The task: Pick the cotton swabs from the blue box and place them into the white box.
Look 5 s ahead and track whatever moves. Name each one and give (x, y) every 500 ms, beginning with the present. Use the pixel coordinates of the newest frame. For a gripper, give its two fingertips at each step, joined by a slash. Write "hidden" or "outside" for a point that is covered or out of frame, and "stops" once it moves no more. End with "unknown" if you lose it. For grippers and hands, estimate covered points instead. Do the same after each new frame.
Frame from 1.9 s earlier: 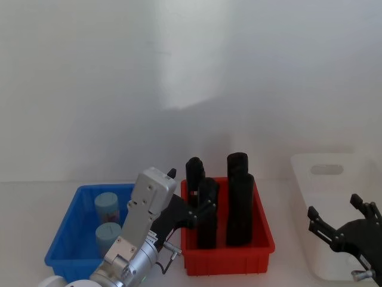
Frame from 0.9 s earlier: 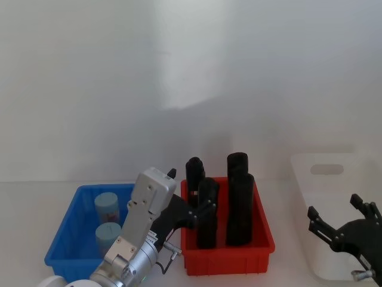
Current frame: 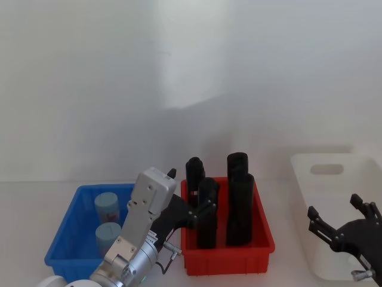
right gripper: (311, 209)/(354, 196) (298, 206)/(340, 193) (276, 198)/(315, 186) (263, 192)/(300, 181) (251, 194)/(285, 182) (238, 197)/(272, 184) (231, 198)/(263, 184) (224, 199)/(255, 184) (219, 198)/(250, 183) (221, 196)/(245, 184) (225, 193)/(244, 182)

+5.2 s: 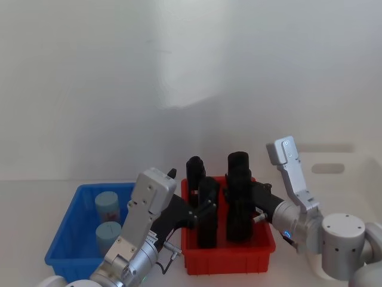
black plastic bag roll: (239, 205) (278, 185) (317, 164) (355, 143) (350, 173) (344, 203) (340, 209) (337, 211) stops
left gripper: (173, 170)/(213, 202) (173, 170)/(213, 202) (173, 170)/(213, 202) (173, 170)/(213, 202) (173, 170)/(213, 202) (173, 170)/(213, 202) (173, 170)/(213, 202) (161, 167)/(201, 196) (127, 172)/(167, 193) (97, 192)/(137, 207) (90, 203)/(130, 217)
right gripper: (225, 191)/(245, 180) (264, 168)/(286, 159) (303, 146)/(327, 138) (343, 123)/(368, 117) (341, 130)/(368, 124) (340, 137)/(368, 132) (333, 138)/(370, 132) stops

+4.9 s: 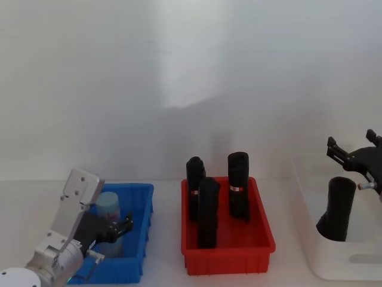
cotton swab jar with blue lid: (110, 242) (110, 242) (110, 242) (110, 242) (110, 242) (108, 241) (107, 240) (109, 237) (120, 208) (132, 171) (160, 161)
left gripper: (90, 202)/(130, 215) (90, 211)/(129, 224) (88, 217)/(127, 229) (88, 220)/(126, 231) (90, 223)/(126, 234) (94, 226)/(124, 235) (95, 227)/(122, 234) (96, 223)/(123, 230) (104, 190)/(133, 198) (114, 151)/(145, 160) (142, 139)/(174, 151)
right gripper: (331, 139)/(370, 131) (331, 139)/(370, 131) (331, 139)/(370, 131) (331, 139)/(370, 131) (331, 139)/(370, 131) (331, 139)/(370, 131) (331, 139)/(370, 131) (331, 139)/(370, 131) (329, 139)/(368, 131) (327, 139)/(366, 130) (303, 142)/(338, 129)

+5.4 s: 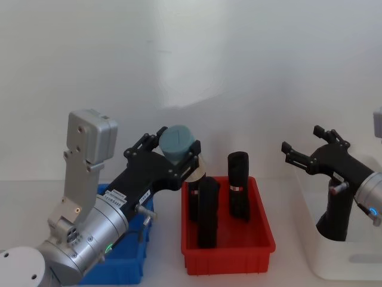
cotton swab jar with blue lid: (183, 153) (201, 161) (211, 163) (223, 163) (227, 166) (220, 170) (217, 174) (226, 178) (234, 181) (239, 181) (241, 182)
left gripper: (164, 129)/(198, 143) (183, 136)/(217, 152) (195, 137)/(229, 153) (207, 136)/(241, 154) (212, 140)/(245, 156) (205, 144)/(239, 161) (201, 148)/(235, 165) (211, 152)/(245, 170) (220, 154)/(252, 172) (225, 155)/(258, 171) (228, 155)/(261, 173)
right gripper: (284, 144)/(316, 128) (266, 153)/(295, 134) (244, 181)/(269, 152) (229, 218)/(252, 180) (224, 228)/(249, 189) (229, 221)/(256, 182) (232, 214)/(261, 175) (226, 211)/(254, 171) (223, 208)/(249, 169) (221, 206)/(245, 168) (225, 199)/(241, 173)

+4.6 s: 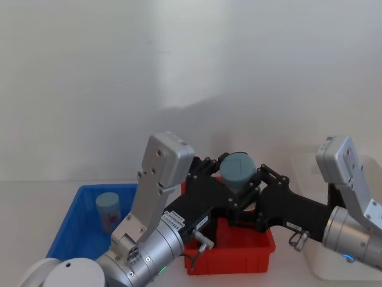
black plastic bag roll: (337, 211) (337, 211) (337, 211) (337, 211) (337, 211) (337, 211) (337, 211) (335, 211) (330, 210) (325, 210) (320, 209)
cotton swab jar with blue lid: (240, 181) (241, 182) (241, 182) (244, 182) (275, 177) (323, 168) (363, 164) (377, 167) (367, 169) (357, 171) (370, 226)
left gripper: (226, 155)/(260, 171) (228, 155)/(261, 173) (228, 155)/(261, 173) (224, 154)/(267, 179) stops
right gripper: (220, 205)/(244, 167) (226, 198)/(240, 174) (226, 198)/(240, 174) (227, 198)/(242, 174) (254, 190)/(277, 168) (297, 176)/(329, 159) (340, 166)/(369, 154) (356, 164)/(380, 155) (345, 166)/(374, 157) (333, 169)/(368, 159) (329, 169)/(366, 160)

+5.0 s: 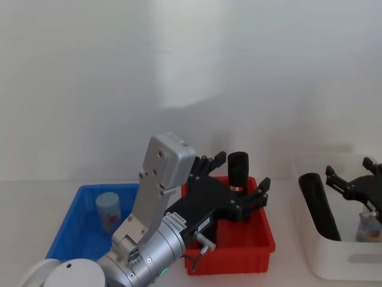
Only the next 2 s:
black plastic bag roll: (320, 209) (319, 206) (324, 209) (328, 211) (331, 212)
right gripper: (329, 169)/(366, 160) (328, 168)/(365, 160) (322, 167)/(359, 157) (315, 166)/(352, 155) (312, 166)/(349, 154)

